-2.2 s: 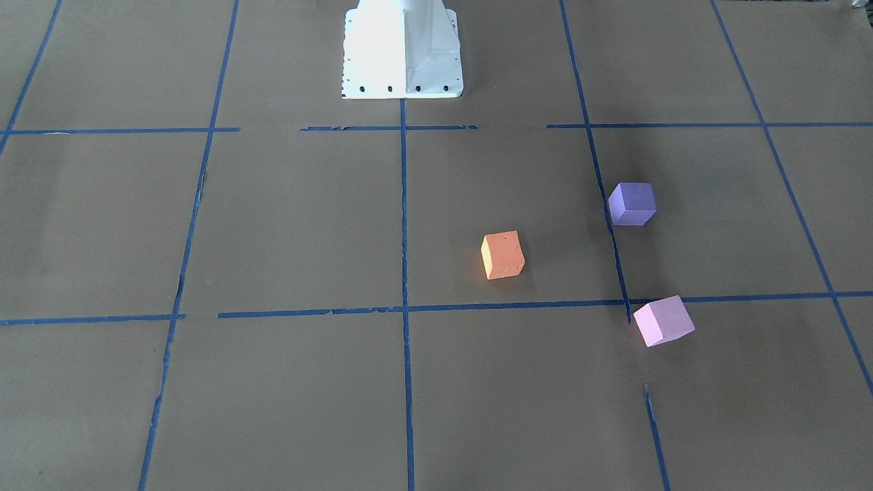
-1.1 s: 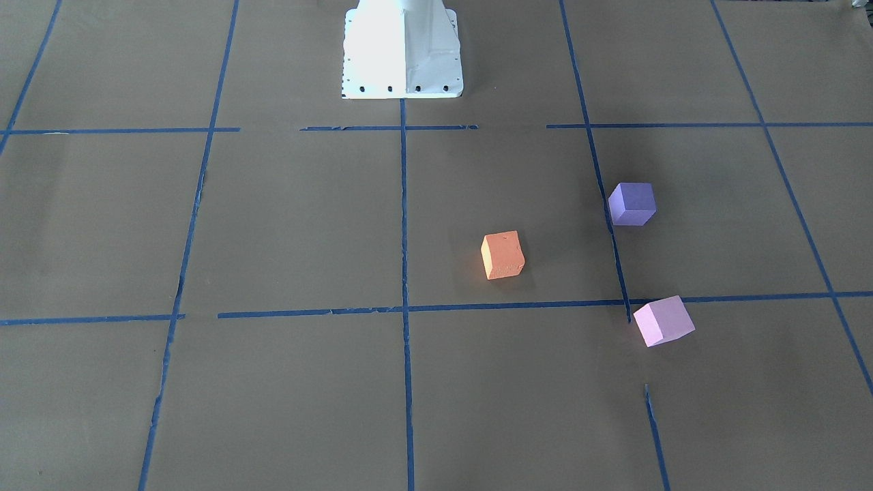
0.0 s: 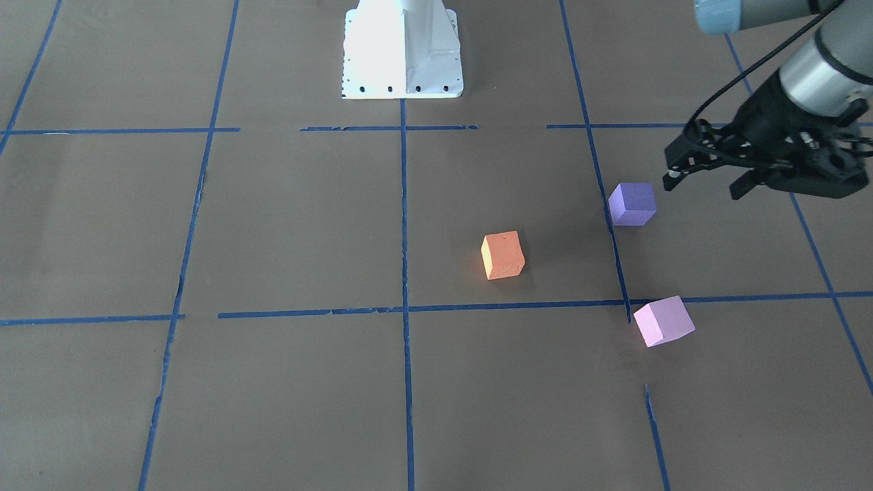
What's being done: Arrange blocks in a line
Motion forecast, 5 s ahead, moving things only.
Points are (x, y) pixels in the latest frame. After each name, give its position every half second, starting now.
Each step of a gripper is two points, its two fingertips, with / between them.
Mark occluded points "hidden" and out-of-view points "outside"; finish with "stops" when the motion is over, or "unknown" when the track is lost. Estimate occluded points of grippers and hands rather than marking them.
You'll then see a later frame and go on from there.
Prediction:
orange block: (502, 255) (502, 255) (502, 255) (502, 255) (502, 255) (502, 255) (502, 255) (502, 255) (518, 246) (551, 241) (615, 245)
robot's left gripper: (732, 194)/(670, 185) (618, 211)/(561, 208) (573, 224)/(521, 225) (545, 238)/(495, 244) (530, 247)/(482, 254) (524, 247)/(477, 254) (523, 255)/(477, 262) (515, 259)/(483, 264) (518, 241)/(489, 244) (568, 246)/(537, 248) (627, 247)/(599, 249)

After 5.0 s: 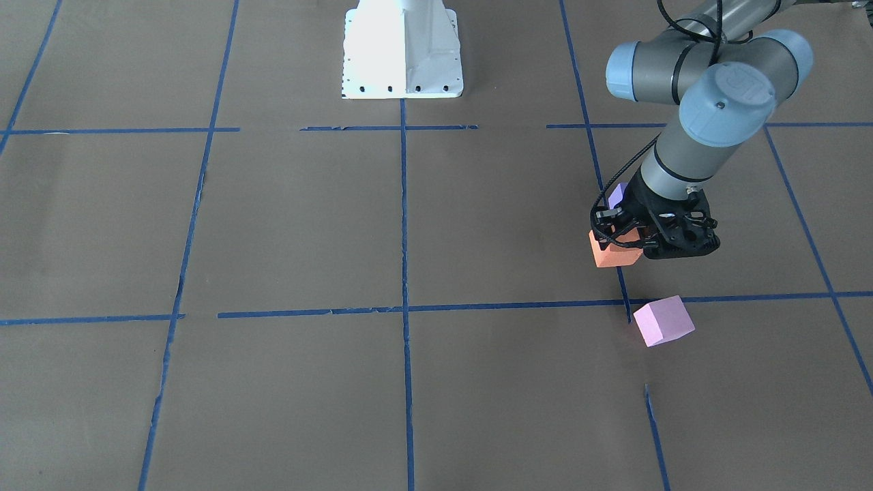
orange block: (615, 245) (626, 247) (638, 249) (645, 252) (648, 255) stops
robot's left gripper: (627, 247)/(599, 249) (644, 245)/(617, 247) (648, 254)/(622, 256) (659, 256)/(634, 258) (661, 260)/(637, 261) (676, 258)/(629, 259) (679, 258)/(631, 258) (747, 242)/(688, 239) outside/(866, 220) outside outside

